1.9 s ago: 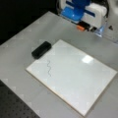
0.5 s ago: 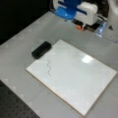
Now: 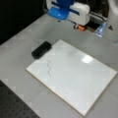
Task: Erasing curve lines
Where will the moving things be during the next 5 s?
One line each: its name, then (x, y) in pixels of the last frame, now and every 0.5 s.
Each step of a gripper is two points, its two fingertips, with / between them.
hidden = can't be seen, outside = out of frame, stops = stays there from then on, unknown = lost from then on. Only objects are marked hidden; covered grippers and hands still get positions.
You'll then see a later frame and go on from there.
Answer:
gripper: (61, 22)/(75, 28) (51, 19)/(65, 26) (49, 20)/(62, 26) (43, 18)/(56, 25) (37, 20)/(48, 26) (34, 24)/(46, 31) (33, 28)/(44, 34) (34, 30)/(45, 36) (35, 33)/(46, 39) (35, 36)/(45, 42) (37, 39)/(47, 45)

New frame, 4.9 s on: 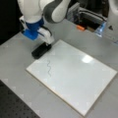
black eraser: (42, 50) (42, 50) (42, 50) (42, 50) (42, 50) (42, 50) (42, 50) (42, 50) (41, 48) (41, 43) (42, 39)
gripper: (37, 38)/(46, 44) (38, 42)/(47, 48) (38, 45)/(47, 51) (38, 47)/(47, 53) (37, 47)/(47, 53) (37, 47)/(47, 53) (37, 48)/(47, 54) (39, 49)/(45, 52) (38, 47)/(44, 51) (37, 39)/(43, 42) (40, 38)/(45, 42)

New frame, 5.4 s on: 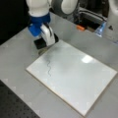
black eraser: (46, 41) (49, 48) (48, 49) (47, 51) (48, 54) (48, 56) (49, 57) (49, 58) (50, 58) stops
gripper: (44, 39)/(48, 44) (48, 45)/(51, 50) (47, 47)/(49, 52) (46, 49)/(47, 54) (46, 51)/(47, 56) (47, 53)/(48, 58) (48, 55)/(49, 60) (49, 56)/(50, 60) (49, 56)/(50, 60) (49, 56)/(50, 61) (49, 56)/(50, 61)

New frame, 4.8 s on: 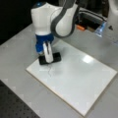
black eraser: (50, 59) (50, 59) (50, 59) (51, 61) (52, 63) (54, 66) (54, 69) (53, 71) (55, 74) (57, 77) (57, 78)
gripper: (49, 56)/(50, 61) (49, 56)/(50, 61) (49, 57)/(50, 61) (50, 58)/(51, 63) (52, 60)/(52, 66) (53, 63)/(54, 69) (53, 66)/(54, 71) (52, 68)/(54, 74) (54, 71)/(56, 77) (56, 75)/(58, 80) (56, 77)/(57, 83)

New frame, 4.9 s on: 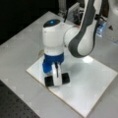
black eraser: (57, 80) (54, 72) (51, 64) (46, 56) (41, 51) (39, 51) (38, 52) (39, 52) (40, 53) stops
gripper: (56, 77)/(58, 83) (53, 69)/(54, 76) (50, 62)/(53, 69) (43, 53)/(48, 58) (38, 48)/(43, 52) (35, 49)/(41, 52) (35, 49)/(40, 53) (36, 50)/(42, 54) (37, 51)/(43, 54) (37, 51)/(43, 55) (36, 50)/(45, 56)

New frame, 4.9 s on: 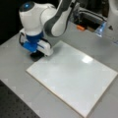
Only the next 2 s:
gripper: (36, 50)/(45, 56) (35, 47)/(45, 53) (39, 38)/(49, 45) (54, 43)/(66, 49) (69, 47)/(83, 54)

